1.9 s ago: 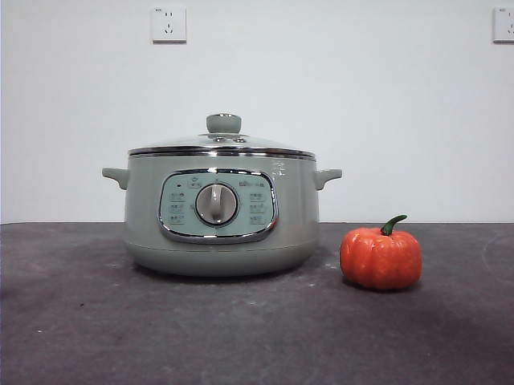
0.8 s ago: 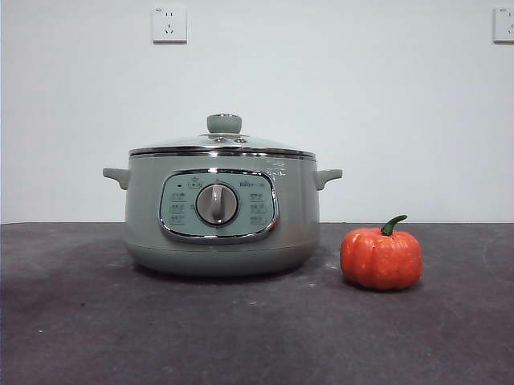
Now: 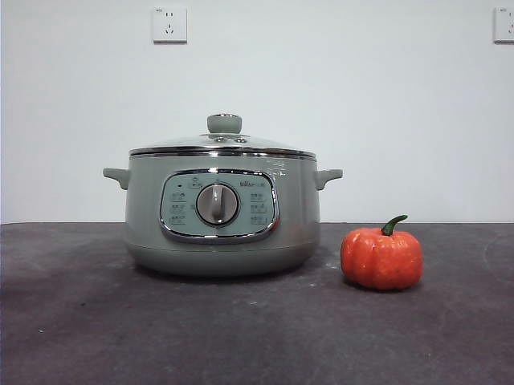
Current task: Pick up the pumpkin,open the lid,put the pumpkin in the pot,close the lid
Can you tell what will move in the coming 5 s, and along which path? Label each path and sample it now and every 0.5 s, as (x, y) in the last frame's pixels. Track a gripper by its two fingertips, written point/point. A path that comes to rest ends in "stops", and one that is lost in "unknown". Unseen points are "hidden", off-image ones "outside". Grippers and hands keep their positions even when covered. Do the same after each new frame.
orange toy pumpkin: (381, 256) (381, 256) (381, 256) (381, 256) (390, 197) (424, 74) (452, 12) (460, 6) (460, 6) (460, 6) (432, 7)
glass pot lid with green knob: (222, 140) (222, 140) (222, 140) (222, 140) (222, 140) (222, 140) (222, 140) (222, 140) (222, 140) (222, 138) (191, 86)
left gripper: outside outside outside outside outside (134, 52)/(182, 13) (170, 94)/(217, 67) (201, 130)/(248, 116) (209, 132)/(246, 124) (211, 129)/(240, 124) (181, 69)/(212, 62)
right gripper: outside (394, 76)/(456, 120) (360, 191)/(423, 205) (349, 250)/(413, 246) (357, 198)/(425, 196) (387, 63)/(463, 73) outside outside outside outside (371, 0)/(446, 17)

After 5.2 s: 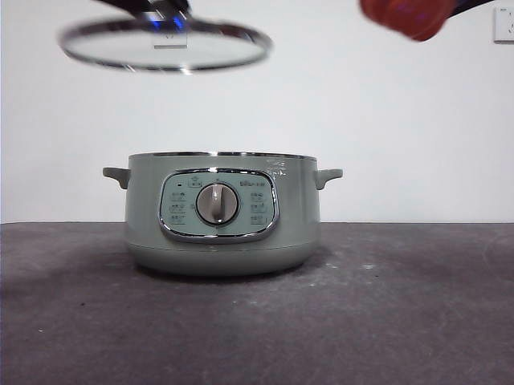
orange toy pumpkin: (408, 8) (265, 75) hidden hidden hidden hidden hidden hidden hidden hidden hidden
glass pot lid with green knob: (165, 42) hidden hidden hidden (111, 3) (148, 43) (188, 91) (213, 127) (222, 137) stops
left gripper: (156, 19)/(188, 11) outside outside outside outside (163, 46)/(196, 41) (178, 72)/(210, 67) (203, 115)/(233, 109) (212, 127)/(241, 122) (213, 130)/(243, 125) (209, 129)/(246, 121)
right gripper: (371, 0)/(446, 17) (235, 61)/(294, 89) (201, 172)/(257, 176) (195, 193)/(260, 199) outside outside outside outside outside outside outside

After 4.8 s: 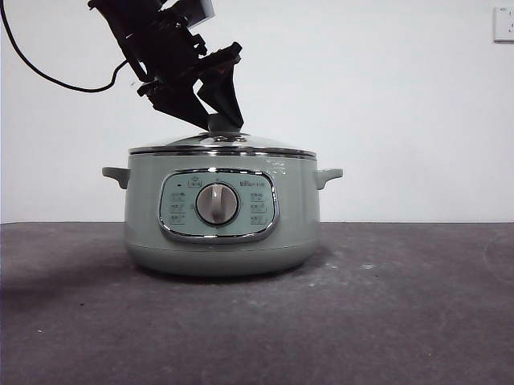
left gripper: (212, 131)/(242, 125) (204, 126)/(251, 114) (155, 25)/(207, 5) outside outside outside outside outside outside outside outside

